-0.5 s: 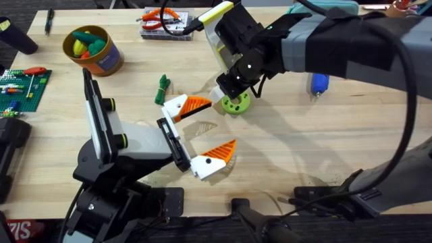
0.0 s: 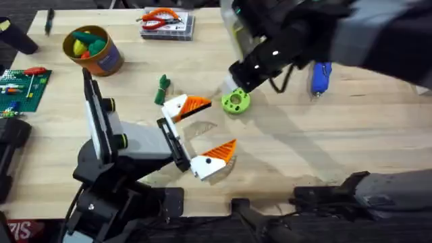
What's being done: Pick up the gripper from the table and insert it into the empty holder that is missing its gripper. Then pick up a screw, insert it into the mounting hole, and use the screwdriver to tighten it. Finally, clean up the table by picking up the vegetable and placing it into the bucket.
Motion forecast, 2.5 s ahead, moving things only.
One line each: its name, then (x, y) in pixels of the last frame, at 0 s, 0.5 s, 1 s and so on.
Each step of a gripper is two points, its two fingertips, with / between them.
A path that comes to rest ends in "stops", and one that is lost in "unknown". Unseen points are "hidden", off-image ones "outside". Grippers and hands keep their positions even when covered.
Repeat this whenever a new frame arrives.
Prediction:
right gripper: (227, 92)/(222, 85) (233, 106)/(228, 96) (230, 117)/(226, 108) (226, 121)/(221, 113) (227, 119)/(222, 111) (231, 118)/(226, 109)

